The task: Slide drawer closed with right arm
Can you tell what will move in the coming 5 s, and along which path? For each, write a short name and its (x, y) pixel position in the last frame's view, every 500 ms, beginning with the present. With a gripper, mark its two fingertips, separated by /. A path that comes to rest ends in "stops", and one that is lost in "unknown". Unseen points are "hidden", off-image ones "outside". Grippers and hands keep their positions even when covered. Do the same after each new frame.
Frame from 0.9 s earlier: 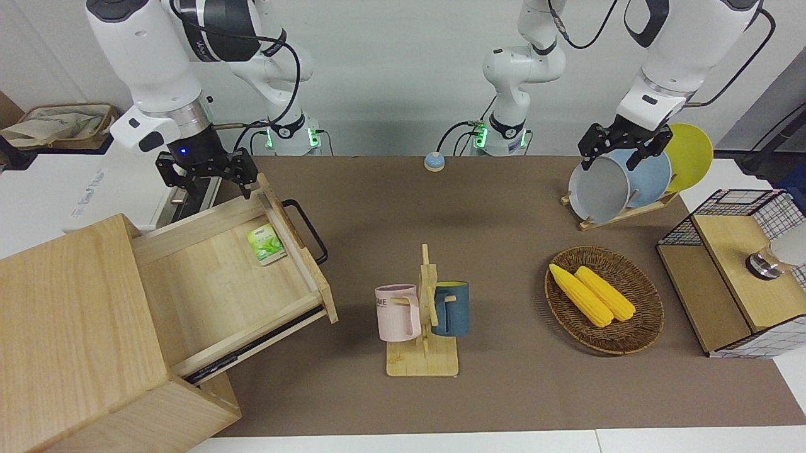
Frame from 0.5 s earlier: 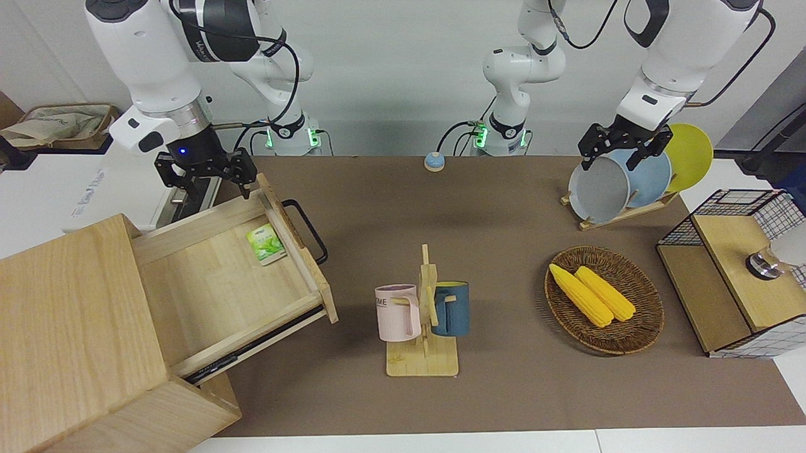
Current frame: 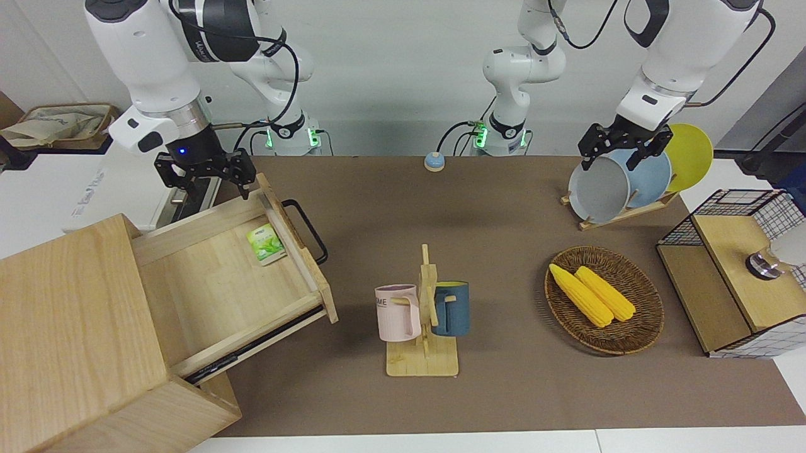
left gripper: (181, 198)/(246, 198) (208, 203)/(233, 202) (209, 193)/(225, 192) (207, 180)/(217, 180) (211, 170)/(216, 170) (253, 168)/(259, 168) (296, 166)/(301, 166) (323, 175)/(328, 174) (333, 196)/(338, 195) (343, 218)/(348, 216) (342, 235)/(347, 233)

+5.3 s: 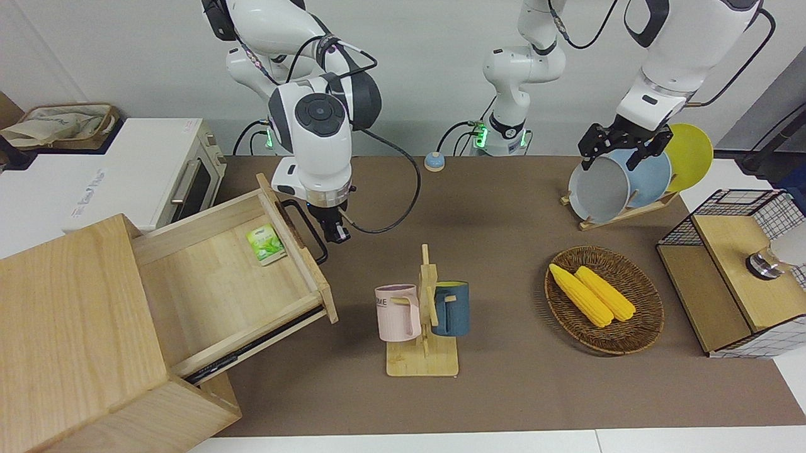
wooden drawer with black handle: (227, 282) (211, 289) (185, 302) (159, 315) (131, 328) (104, 341) (98, 344) stops
small green packet: (266, 244) (250, 251) (223, 263) (196, 275) hidden hidden hidden hidden hidden hidden hidden
left gripper: (336, 243)/(341, 240) (313, 256)/(318, 253) (285, 266)/(290, 263) (257, 276)/(262, 273) (226, 282)/(232, 280) (195, 286)/(200, 283) (192, 286)/(197, 284) (192, 287)/(197, 284) (213, 286)/(218, 283) (274, 253)/(279, 250) (276, 217)/(281, 217)

